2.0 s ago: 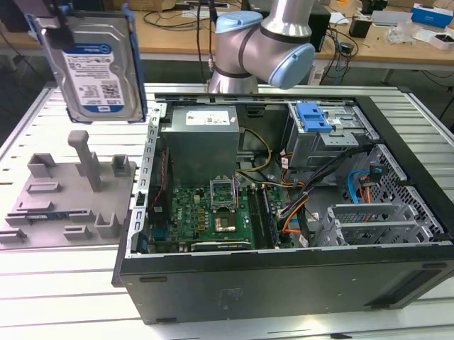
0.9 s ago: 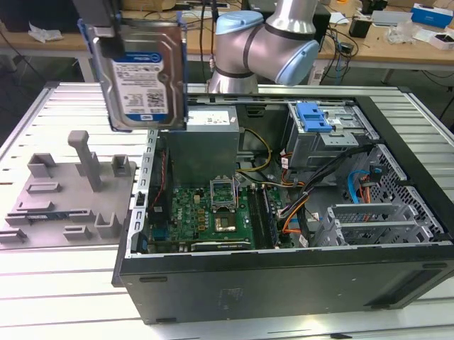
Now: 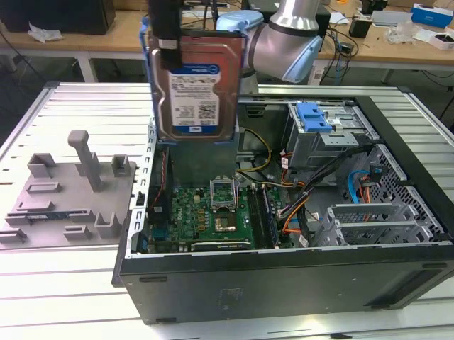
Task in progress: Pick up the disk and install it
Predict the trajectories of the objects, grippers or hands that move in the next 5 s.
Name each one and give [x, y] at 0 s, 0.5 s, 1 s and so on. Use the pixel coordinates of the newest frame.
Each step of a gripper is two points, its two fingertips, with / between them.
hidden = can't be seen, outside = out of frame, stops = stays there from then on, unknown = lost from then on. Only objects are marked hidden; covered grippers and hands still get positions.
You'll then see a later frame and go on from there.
hard disk in blue caddy: [195, 87] [218, 92] [241, 97] [264, 103] [290, 110] [312, 115] [316, 115] stops
gripper: [169, 55]/[168, 66] [194, 60]/[195, 72] [216, 65]/[218, 77] [240, 70]/[243, 83] [268, 76]/[274, 89] [295, 82]/[302, 95] stops

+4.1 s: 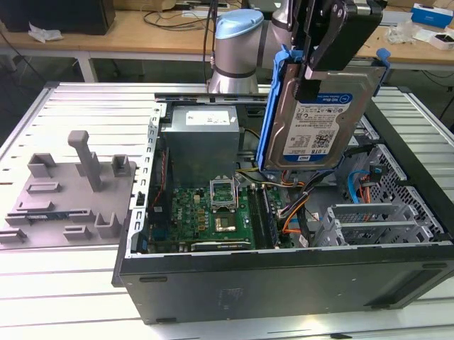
hard disk in blue caddy: [317, 115] [318, 116] [318, 117] [319, 118] [320, 119] [321, 120] [328, 125] [340, 130] [357, 134] [375, 139] [395, 142]
gripper: [297, 82]/[304, 95] [297, 82]/[304, 95] [297, 82]/[304, 95] [298, 83]/[305, 97] [299, 86]/[306, 100] [299, 87]/[306, 101] [303, 89]/[309, 104] [317, 95]/[325, 110] [333, 100]/[342, 116] [359, 105]/[369, 121] [381, 108]/[393, 124]

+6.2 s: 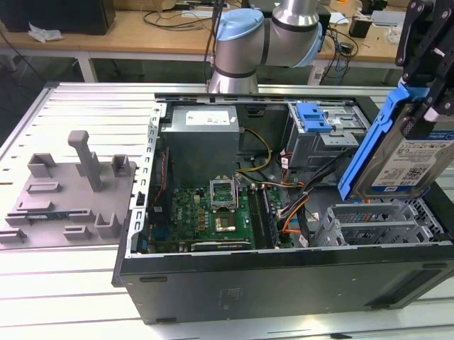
hard disk in blue caddy: [414, 149] [413, 152] [412, 155] [411, 157] [410, 159] [409, 161] [408, 164] [406, 166] [405, 168] [404, 171] [402, 174]
gripper: [400, 115]/[413, 131] [400, 118]/[413, 134] [399, 121]/[412, 137] [398, 124]/[411, 140] [397, 126]/[410, 143] [396, 129]/[409, 146] [395, 132]/[407, 149] [394, 134]/[406, 151] [393, 137]/[405, 153] [392, 138]/[404, 155] [392, 141]/[403, 158]

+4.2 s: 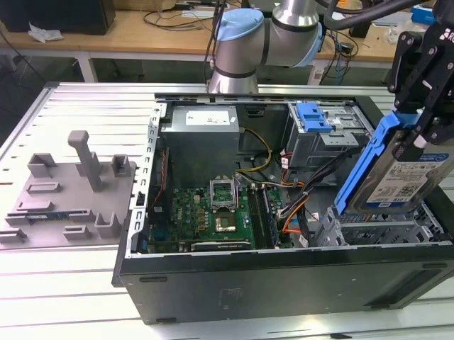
hard disk in blue caddy: [405, 169] [403, 172] [402, 175] [400, 177] [397, 181] [395, 185] [392, 189] [377, 208] [364, 223] [358, 232] [358, 232]
gripper: [393, 137]/[405, 154] [392, 139]/[404, 156] [391, 142]/[403, 159] [389, 145]/[401, 162] [387, 149]/[398, 166] [384, 154]/[395, 171] [382, 159]/[393, 176] [380, 165]/[391, 182] [377, 164]/[392, 190] stops

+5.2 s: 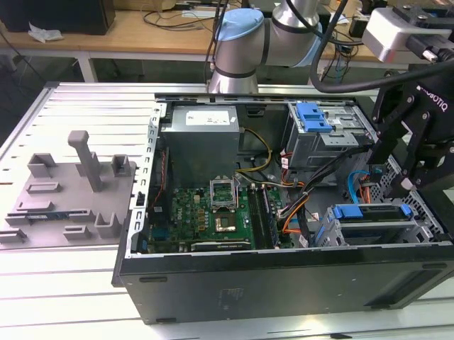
gripper: [376, 162]/[394, 192] [376, 162]/[394, 192] [374, 158]/[391, 186] [366, 146]/[383, 171] [366, 149]/[381, 171] [365, 149]/[380, 168] [356, 140]/[369, 157] [361, 140]/[375, 154] [379, 144]/[395, 155] [387, 144]/[399, 151] [381, 146]/[392, 153]

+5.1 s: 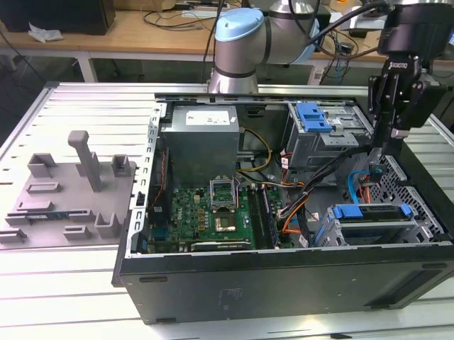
gripper: [380, 146]/[391, 153] [378, 146]/[388, 153] [377, 148]/[387, 154] [378, 151]/[388, 157] [378, 153]/[388, 159] [374, 158]/[384, 164] [373, 159]/[383, 165] stops

